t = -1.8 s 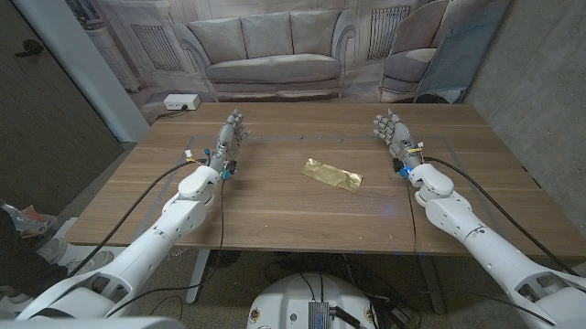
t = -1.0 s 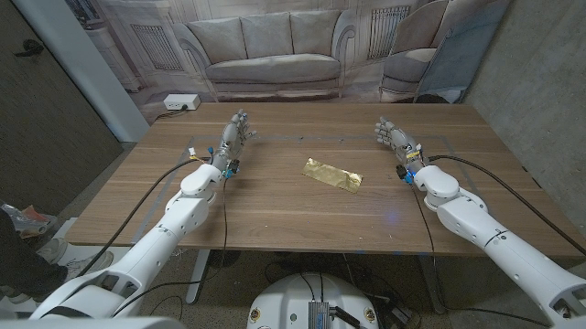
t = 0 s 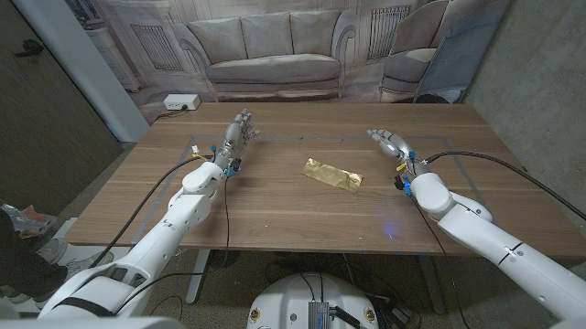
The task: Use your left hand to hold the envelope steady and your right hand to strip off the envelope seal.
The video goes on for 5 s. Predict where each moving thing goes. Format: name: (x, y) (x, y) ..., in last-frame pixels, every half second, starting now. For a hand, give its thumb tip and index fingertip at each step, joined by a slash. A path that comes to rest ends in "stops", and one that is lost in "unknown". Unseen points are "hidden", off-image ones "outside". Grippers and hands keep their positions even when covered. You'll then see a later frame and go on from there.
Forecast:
right hand: (373, 138)/(367, 132) (363, 143)/(365, 135) (354, 149)/(363, 138) (349, 156)/(362, 144) (349, 164)/(366, 150) (351, 173)/(371, 156) (351, 179)/(369, 162) (351, 182)/(366, 167) (351, 185)/(365, 172) (353, 186)/(363, 176) (349, 184)/(360, 176)

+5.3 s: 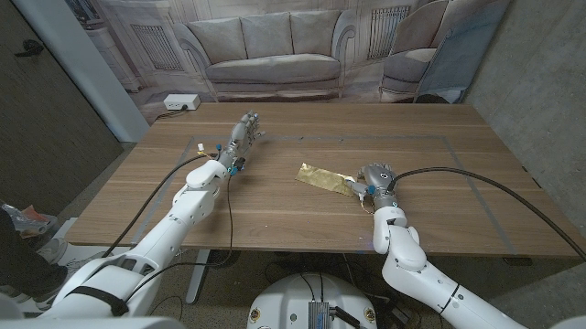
gold foil envelope: (325, 180) (326, 179) (328, 175) (331, 163) (337, 150) (335, 143) (333, 141) (332, 142) (332, 142) (330, 138) (334, 134)
left hand: (264, 133)/(252, 111) (264, 133)/(251, 111) (264, 132)/(252, 111) (267, 131)/(255, 110) (270, 127)/(260, 105) (273, 122)/(267, 99) (280, 115)/(281, 97) (287, 111)/(293, 97) (293, 110)/(300, 98) (299, 111)/(305, 100) (301, 118)/(308, 107)
right hand: (345, 182)/(358, 176) (350, 183)/(356, 177) (353, 179)/(356, 174) (354, 167)/(355, 163) (358, 155)/(358, 152) (356, 149)/(357, 145) (352, 145)/(354, 141) (349, 142)/(352, 139) (350, 139)/(353, 136) (353, 133)/(355, 130) (357, 127)/(358, 122)

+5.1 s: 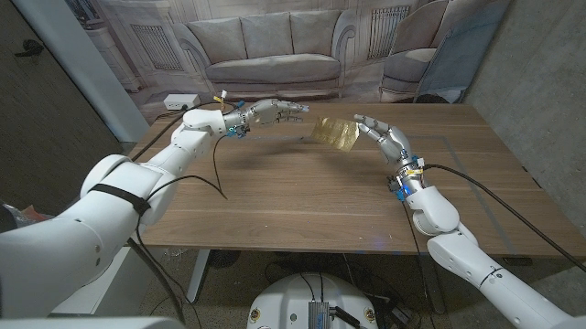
gold foil envelope: (335, 133) (335, 129) (337, 127) (338, 125) (340, 123) (340, 122) (338, 121) (337, 119) (317, 123) (313, 130) (319, 131)
left hand: (301, 120)/(309, 109) (305, 123)/(311, 113) (312, 123)/(318, 114) (315, 122)/(321, 113) (317, 122)/(324, 113) (319, 120)/(326, 114) (319, 115)/(324, 111) (314, 106)/(319, 101) (303, 103)/(308, 99) (303, 109)/(308, 104) (310, 108)/(316, 106)
right hand: (358, 125)/(358, 121) (362, 123)/(361, 116) (363, 122)/(362, 114) (365, 120)/(363, 113) (366, 118)/(364, 111) (367, 117)/(366, 109) (368, 117)/(368, 109) (369, 118)/(369, 109) (373, 126)/(378, 112) (384, 122)/(383, 112) (369, 117)/(374, 107)

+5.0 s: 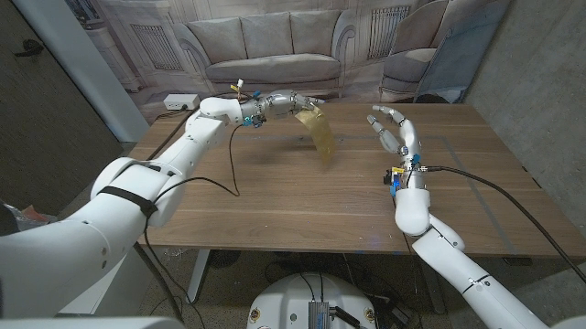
gold foil envelope: (319, 131) (324, 133) (326, 135) (330, 136) (334, 137) stops
left hand: (310, 108)/(316, 106) (317, 109)/(321, 107) (322, 110)/(326, 109) (326, 109)/(331, 109) (331, 109)/(336, 110) (333, 109)/(339, 111) (333, 108)/(338, 110) (331, 106)/(336, 107) stops
right hand: (369, 117)/(374, 107) (356, 116)/(362, 103) (348, 116)/(353, 102) (340, 118)/(346, 103) (337, 120)/(340, 105) (337, 121)/(341, 106) (339, 122)/(343, 107) (341, 122)/(345, 108) (342, 122)/(346, 107) (343, 121)/(345, 109) (343, 120)/(341, 116)

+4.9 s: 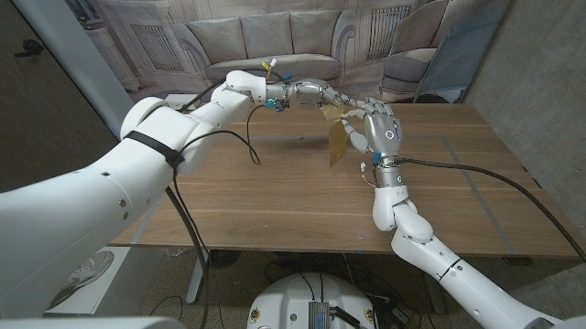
gold foil envelope: (336, 133) (333, 133) (336, 133) (342, 134) (344, 135) (333, 133) (318, 137) (314, 145) (310, 150) (306, 152) (303, 152)
left hand: (334, 103)/(340, 105) (333, 101)/(339, 102) (332, 102)/(338, 104) (329, 105)/(334, 106) (329, 105)/(334, 107) (323, 107)/(329, 109) (316, 112)/(322, 115) (312, 118)/(318, 120) (308, 121)/(313, 124) (304, 124)/(309, 126) (299, 125)/(304, 128)
right hand: (343, 121)/(342, 116) (342, 119)/(341, 115) (342, 116)/(342, 112) (346, 116)/(345, 113) (349, 115)/(348, 112) (355, 116)/(353, 112) (356, 113)/(356, 109) (356, 110)/(357, 108) (355, 109)/(356, 107) (355, 108)/(357, 104) (353, 107)/(356, 101)

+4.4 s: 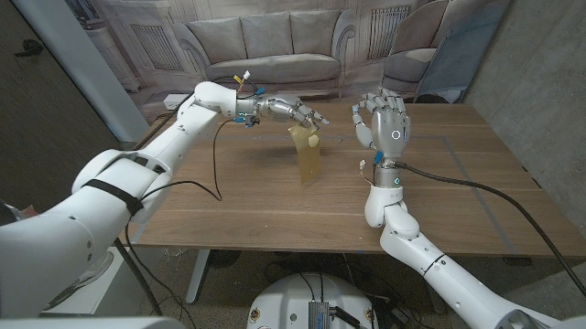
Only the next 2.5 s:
gold foil envelope: (307, 152) (304, 152) (301, 153) (298, 156) (294, 169) (290, 181)
left hand: (305, 123)/(309, 126) (300, 125)/(305, 128) (296, 126)/(300, 129) (292, 127)/(297, 130) (290, 125)/(296, 127) (288, 123)/(296, 125)
right hand: (355, 108)/(357, 105) (354, 107)/(356, 102) (352, 106)/(355, 99) (350, 105)/(354, 96) stops

